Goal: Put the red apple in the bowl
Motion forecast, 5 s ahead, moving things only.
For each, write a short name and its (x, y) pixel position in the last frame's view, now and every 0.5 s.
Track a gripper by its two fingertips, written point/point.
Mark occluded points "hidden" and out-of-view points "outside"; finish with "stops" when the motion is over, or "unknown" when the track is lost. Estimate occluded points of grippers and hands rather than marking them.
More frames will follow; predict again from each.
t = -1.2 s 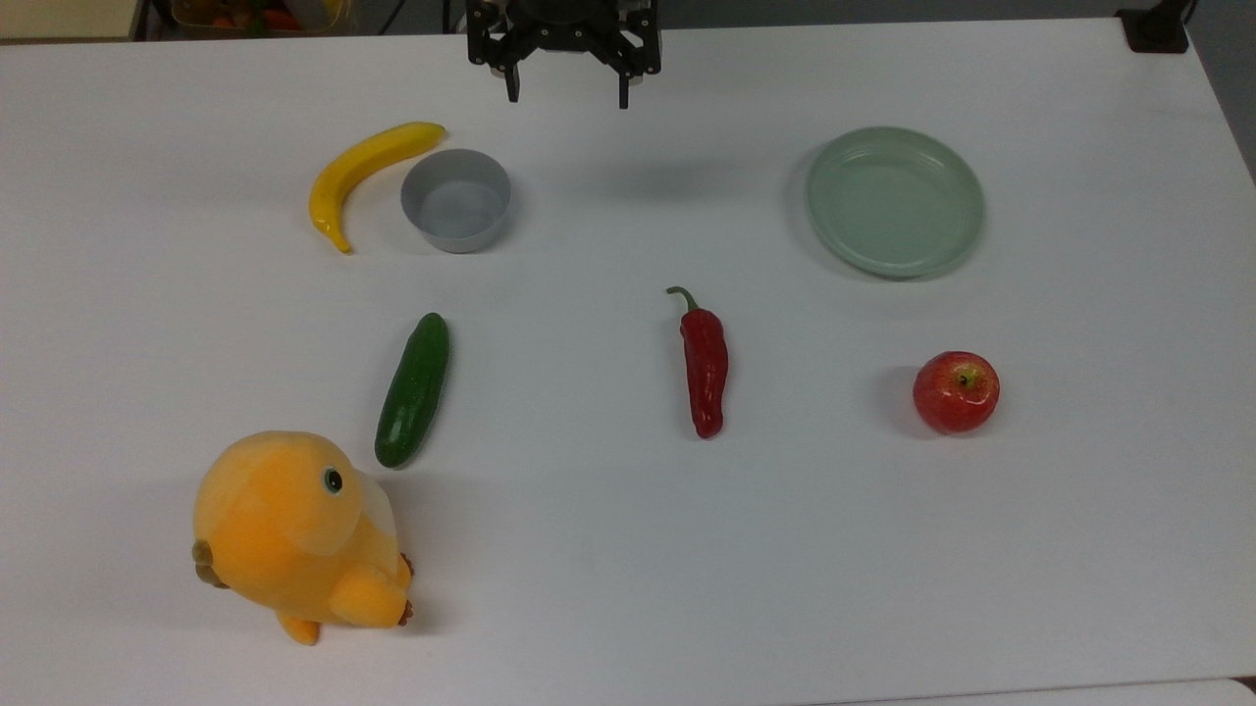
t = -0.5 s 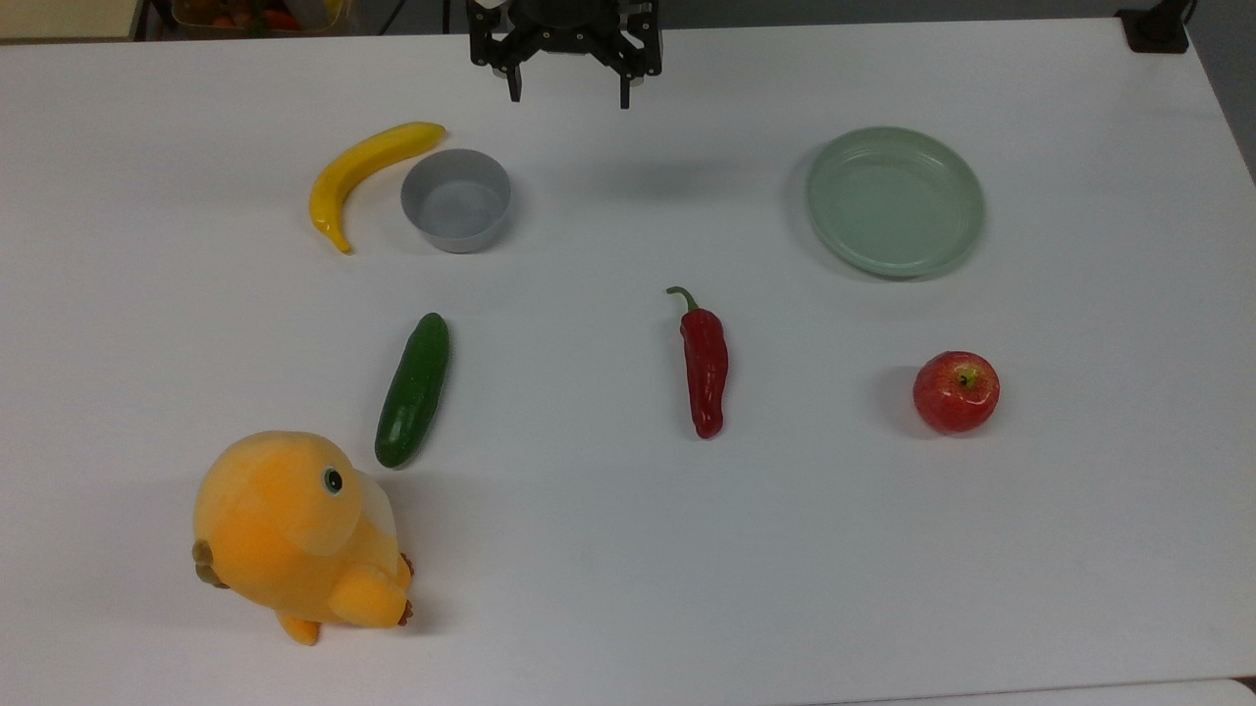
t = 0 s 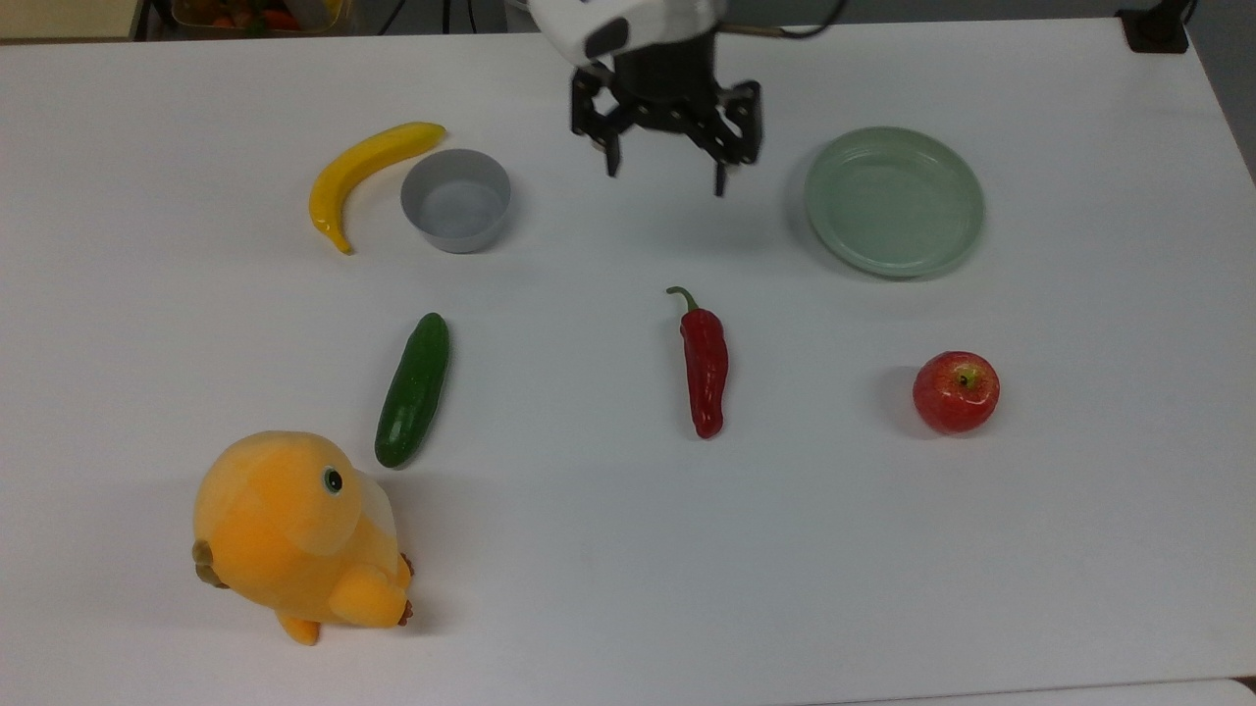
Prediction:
red apple: (956, 392) (956, 392) (956, 392) (956, 392) (956, 392) (951, 393) (939, 398) (898, 390) (792, 335) (652, 239) (544, 155)
gripper: (615, 168)/(713, 186) (766, 259)/(869, 273) (891, 318)/(998, 316) (941, 367)/(1040, 357) (920, 388)/(1014, 379) (909, 396)/(998, 388) (917, 404)/(983, 397) (878, 414)/(949, 411) (766, 340)/(842, 343) (609, 247)/(681, 264) (498, 143)/(570, 149)

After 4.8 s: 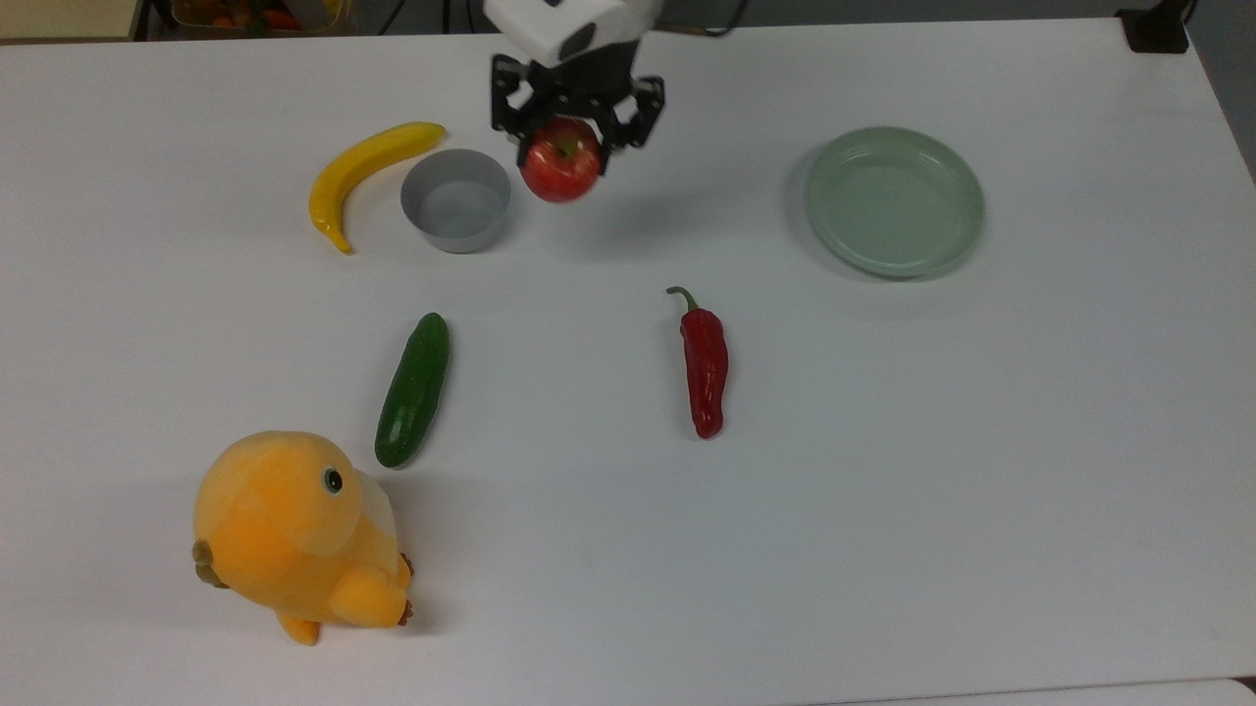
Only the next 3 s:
red apple: (561, 159) (506, 147) (457, 158) (460, 165) (464, 193) stops
gripper: (527, 163)/(598, 172) (469, 147)/(538, 148) (421, 164)/(485, 155) (426, 173)/(490, 157) (417, 173)/(498, 153) (424, 160)/(517, 166) (447, 102)/(547, 117)

